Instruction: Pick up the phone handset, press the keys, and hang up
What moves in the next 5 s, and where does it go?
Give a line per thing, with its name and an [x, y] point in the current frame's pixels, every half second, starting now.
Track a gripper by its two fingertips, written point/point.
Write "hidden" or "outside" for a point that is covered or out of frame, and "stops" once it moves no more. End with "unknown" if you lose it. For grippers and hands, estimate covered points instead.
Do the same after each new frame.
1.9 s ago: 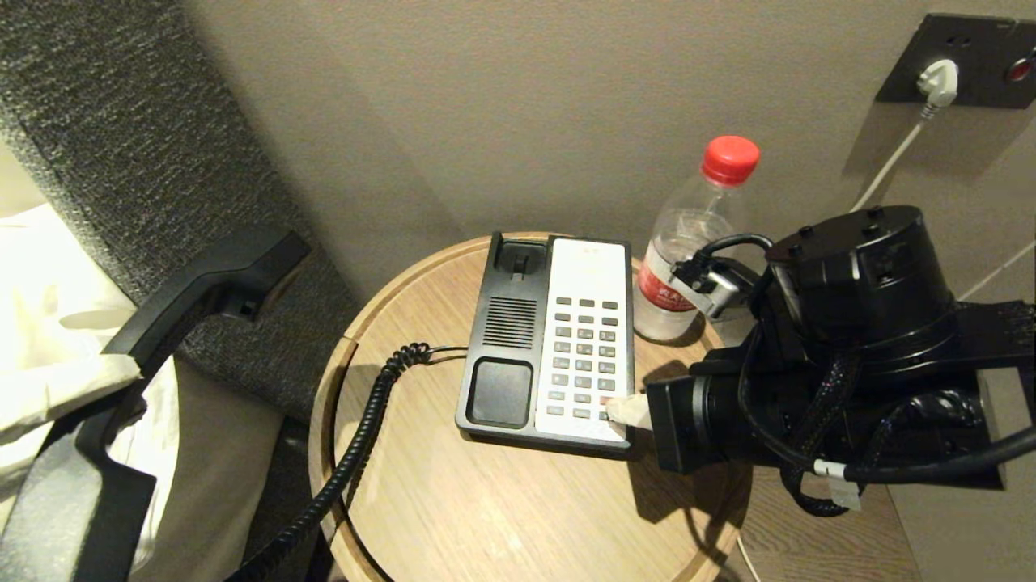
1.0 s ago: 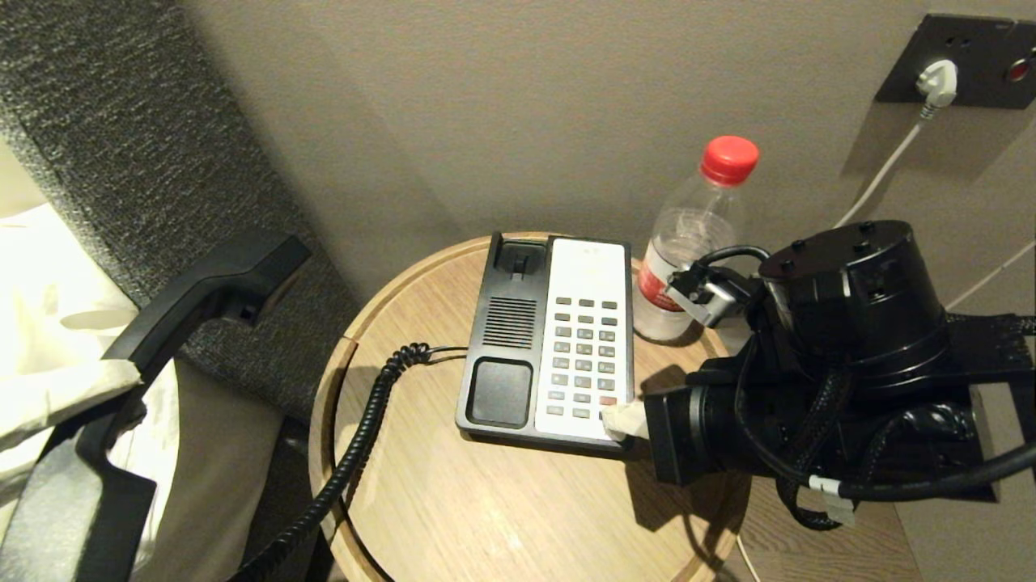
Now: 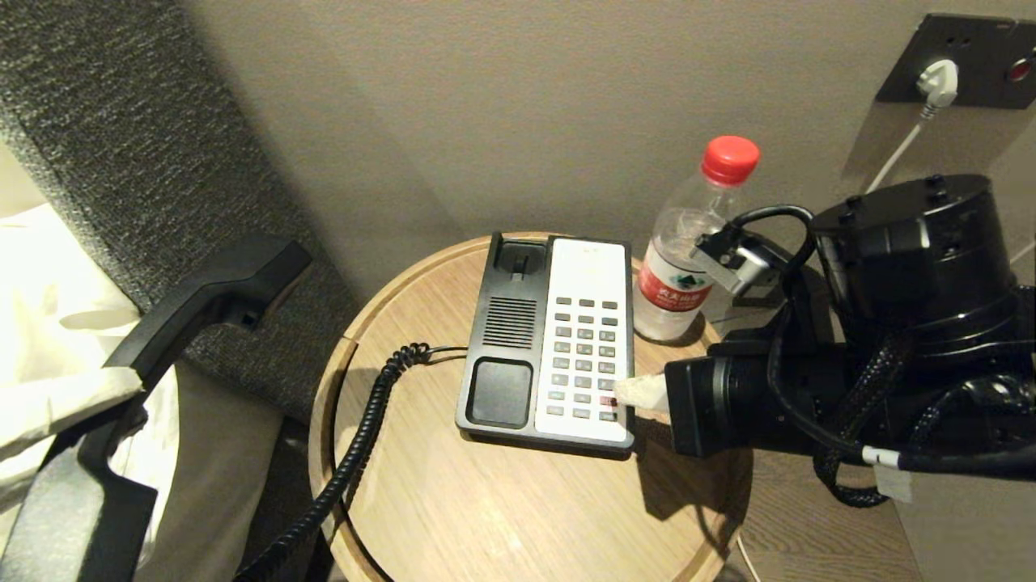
black phone handset: [142, 406] [182, 376] [346, 339] [414, 295] [465, 287] [486, 299] [492, 307] [497, 315] [502, 320] stops
robot's left gripper: [143, 405]/[136, 373] [173, 379]/[167, 368] [332, 313]/[360, 306] [391, 255]/[429, 246] [453, 264]/[494, 259] [463, 266]/[504, 261] [470, 273]/[511, 269] [476, 292]/[517, 290] [481, 305]/[522, 306] [484, 311]/[525, 313] [477, 306]/[518, 308]
robot's right gripper: [619, 395]/[621, 394] [668, 379]/[670, 379] [701, 353]/[703, 353] [714, 344]/[716, 344] [724, 341]/[726, 341] [726, 343]/[728, 343] [726, 344]/[728, 344] [728, 344]/[730, 344] [726, 346]/[728, 346] [723, 353]/[725, 353] [723, 353]/[724, 353]

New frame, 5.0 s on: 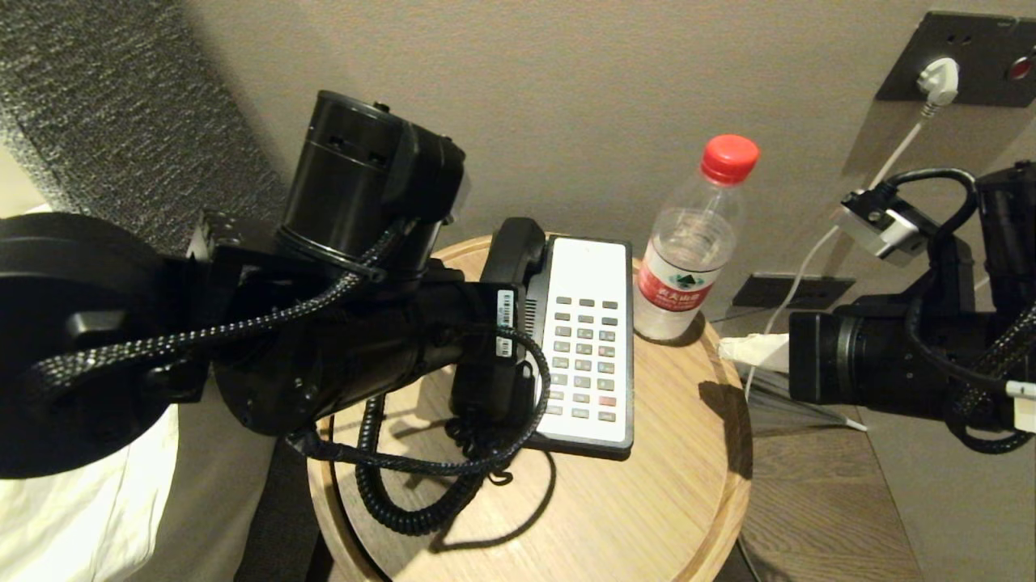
robot's left gripper: [477, 306]/[518, 308] [483, 310]/[524, 312] [492, 310]/[532, 312] [476, 309]/[548, 312] [436, 292]/[525, 290] [362, 298]/[366, 297] [244, 321]/[247, 320] [233, 324]/[236, 323] [232, 330]/[235, 329] [226, 329]/[229, 328] [222, 332]/[226, 331]
robot's right gripper: [723, 353]/[724, 353] [721, 359]/[723, 359] [721, 362]/[722, 362] [721, 364]/[722, 364] [719, 368]/[721, 368] [679, 377]/[681, 377] [624, 425]/[626, 424] [615, 426]/[617, 426] [606, 420]/[608, 419] [605, 419]/[607, 418] [603, 410]/[605, 409]

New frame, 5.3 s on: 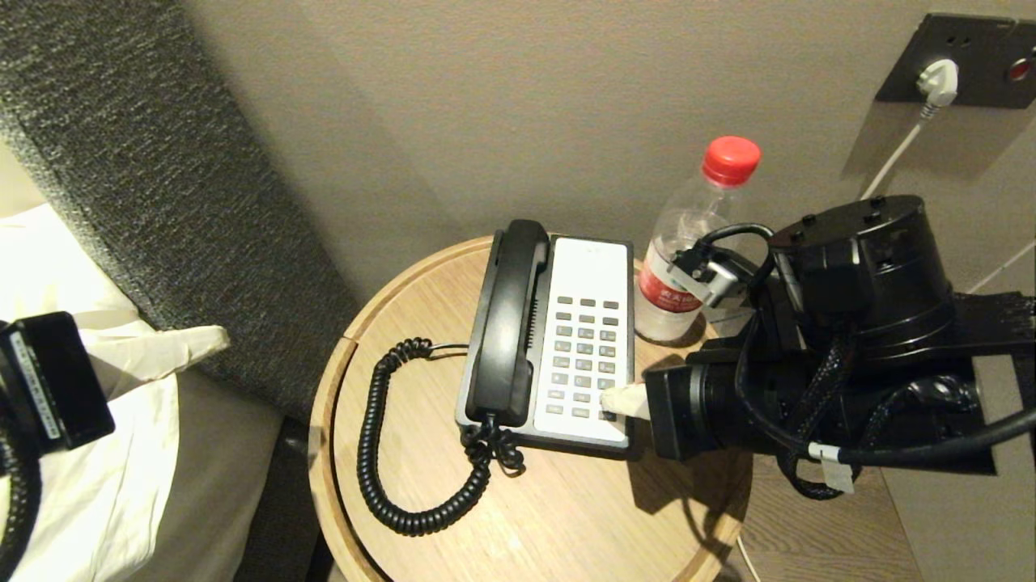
robot's left gripper: [221, 336]/[225, 335] [202, 340]/[205, 339] [71, 361]/[75, 358] outside outside outside outside stops
robot's right gripper: [607, 405]/[609, 404] [632, 383]/[634, 383] [689, 328]/[691, 328] [770, 318]/[772, 318] [896, 324]/[897, 324] [1030, 343]/[1031, 343] outside outside outside outside outside

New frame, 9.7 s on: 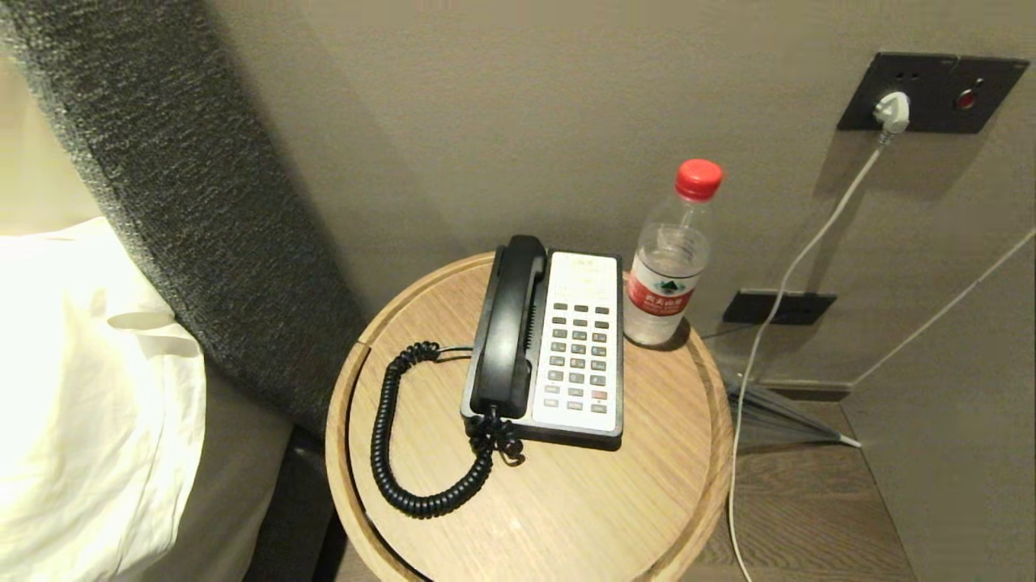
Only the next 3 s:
black phone handset: [510, 327] [511, 334] [512, 345] [513, 355] stops

